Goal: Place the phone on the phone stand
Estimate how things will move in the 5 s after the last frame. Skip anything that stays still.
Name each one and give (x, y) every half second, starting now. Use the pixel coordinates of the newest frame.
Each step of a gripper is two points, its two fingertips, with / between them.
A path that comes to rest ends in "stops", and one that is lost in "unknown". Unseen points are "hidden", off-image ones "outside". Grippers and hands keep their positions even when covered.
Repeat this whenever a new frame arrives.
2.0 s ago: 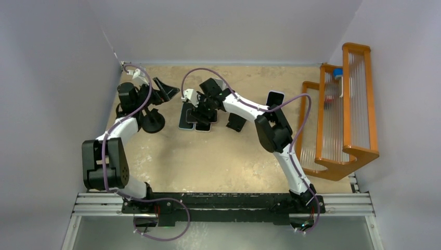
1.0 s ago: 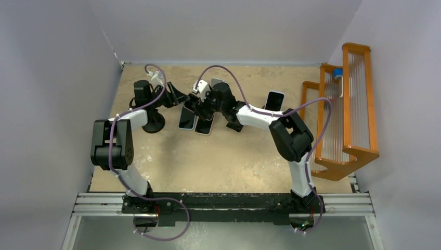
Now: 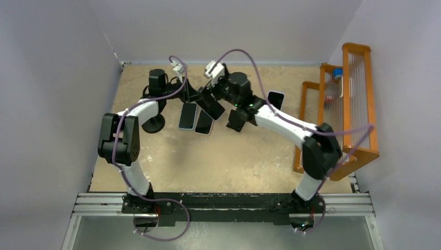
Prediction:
black phone with pink edge: (210, 104) (236, 87) (234, 105) (234, 104) (233, 105) (235, 108) (238, 112) stops
robot's left gripper: (203, 96)/(204, 96) (229, 76)/(229, 78) (233, 96)/(233, 98) (232, 95)/(232, 97) (232, 94)/(232, 96) (226, 83)/(227, 99) (210, 72)/(216, 89) (210, 74)/(216, 90) (210, 74)/(216, 91) (212, 78)/(217, 95) (224, 113)/(234, 126)
robot's right gripper: (199, 91)/(214, 75) (234, 77)/(256, 60) (241, 89)/(251, 76) (235, 98)/(241, 87) (231, 97)/(233, 93) (239, 105)/(240, 104) (240, 106)/(241, 105) (239, 105)/(240, 104) (241, 106)/(242, 105) (239, 108)/(242, 104) (246, 86)/(259, 75)

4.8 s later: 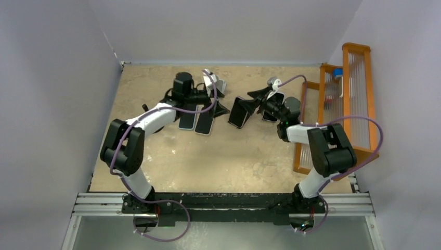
black phone with pink edge: (239, 112) (240, 112) (241, 112) (244, 109) (251, 103) (259, 95) stops
black folding phone stand: (240, 117) (241, 116) (242, 116) (245, 114) (251, 108) (257, 101) hidden hidden hidden hidden hidden
silver phone stand: (218, 88) (218, 88) (218, 88) (218, 88) (218, 88) (218, 88) (218, 88) (218, 88) (218, 88) (223, 96) (232, 115)
robot's left gripper: (224, 96)/(230, 111) (224, 117)/(234, 127) (229, 125)/(233, 128) (234, 125)/(239, 129) (245, 114)/(250, 118) (251, 109)/(257, 114) (216, 94)/(225, 99) (198, 88)/(210, 94) (192, 88)/(204, 93) stops
robot's right gripper: (239, 100)/(247, 92) (254, 81)/(270, 70) (257, 83)/(274, 71) (258, 83)/(274, 72) (258, 83)/(275, 72) (259, 83)/(276, 72) (242, 71)/(257, 63) (213, 63)/(223, 57) (209, 82)/(217, 77) (213, 79)/(214, 79) (225, 83)/(225, 83)

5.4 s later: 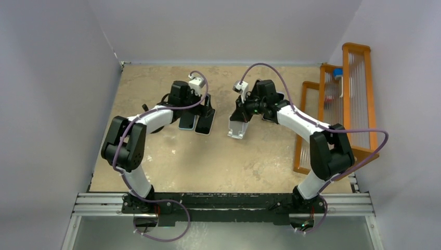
silver phone stand: (238, 128) (235, 132) (232, 136) (231, 140) stops
black phone with cream edge: (205, 121) (205, 121) (205, 121) (205, 125) (207, 132) (208, 138) (209, 142) (210, 142) (212, 142) stops
robot's left gripper: (199, 106)/(213, 111) (200, 111)/(215, 116) (198, 112)/(214, 117) (201, 114)/(216, 120) (204, 119)/(216, 124) (206, 127)/(208, 128) (199, 129)/(213, 136) (199, 142)/(214, 149) (204, 138)/(220, 147) (210, 139)/(217, 142) (208, 138)/(223, 143)
robot's right gripper: (230, 118)/(230, 118) (225, 122)/(225, 122) (225, 125)/(226, 125) (223, 129)/(227, 121) (224, 107)/(233, 99) (221, 108)/(229, 108) stops

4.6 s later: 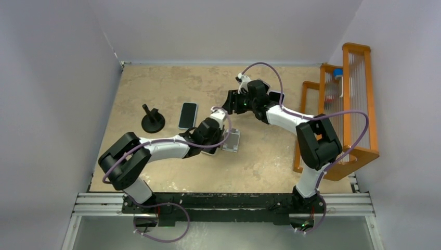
robot's left gripper: (216, 139)/(218, 140) (207, 138)/(223, 144) (197, 148)/(215, 153) (204, 144)/(222, 150) (205, 142)/(223, 148) (204, 141)/(222, 147) stops
robot's right gripper: (221, 109)/(230, 107) (220, 109)/(228, 107) (221, 112)/(229, 110) (221, 113)/(229, 111) (221, 113)/(229, 111) (221, 113)/(230, 111) (223, 112)/(231, 110) (223, 126)/(230, 125) (221, 126)/(226, 125) (218, 127)/(223, 126) (218, 128)/(222, 127)

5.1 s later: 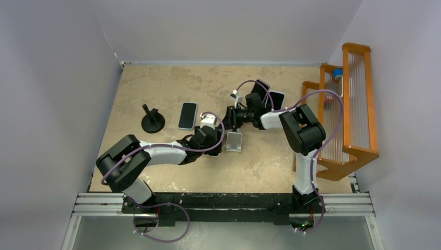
black phone with cream edge: (213, 141) (212, 140) (211, 140) (208, 133) (216, 124) (227, 118) (233, 128) (235, 135) (235, 137) (237, 134) (236, 133)
robot's left gripper: (207, 141)/(221, 144) (206, 141)/(220, 143) (204, 138)/(220, 143) (197, 119)/(215, 127) (190, 122)/(209, 130) (195, 119)/(212, 131) (197, 119)/(214, 132) (198, 121)/(215, 134) stops
robot's right gripper: (218, 128)/(222, 127) (217, 130)/(219, 129) (217, 128)/(217, 128) (210, 116)/(210, 116) (212, 99)/(212, 98) (231, 104)/(232, 103) (238, 117)/(238, 117) (239, 123)/(239, 122) stops

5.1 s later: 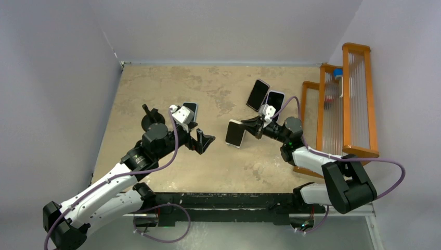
robot's left gripper: (197, 123)/(214, 136) (197, 123)/(213, 136) (196, 124)/(213, 137) (196, 124)/(213, 137) (195, 124)/(212, 137) (195, 124)/(212, 137) (195, 124)/(212, 137) (194, 124)/(211, 137) (193, 123)/(210, 136) (200, 128)/(216, 139) (211, 137)/(227, 149)
robot's right gripper: (240, 122)/(240, 122) (241, 122)/(242, 122) (241, 122)/(241, 121) (240, 122)/(241, 120) (237, 129)/(248, 113) (233, 139)/(242, 127) (232, 135)/(239, 127) (231, 129)/(233, 127) (227, 132)/(232, 123) (229, 126)/(238, 114) (247, 105)/(266, 90)

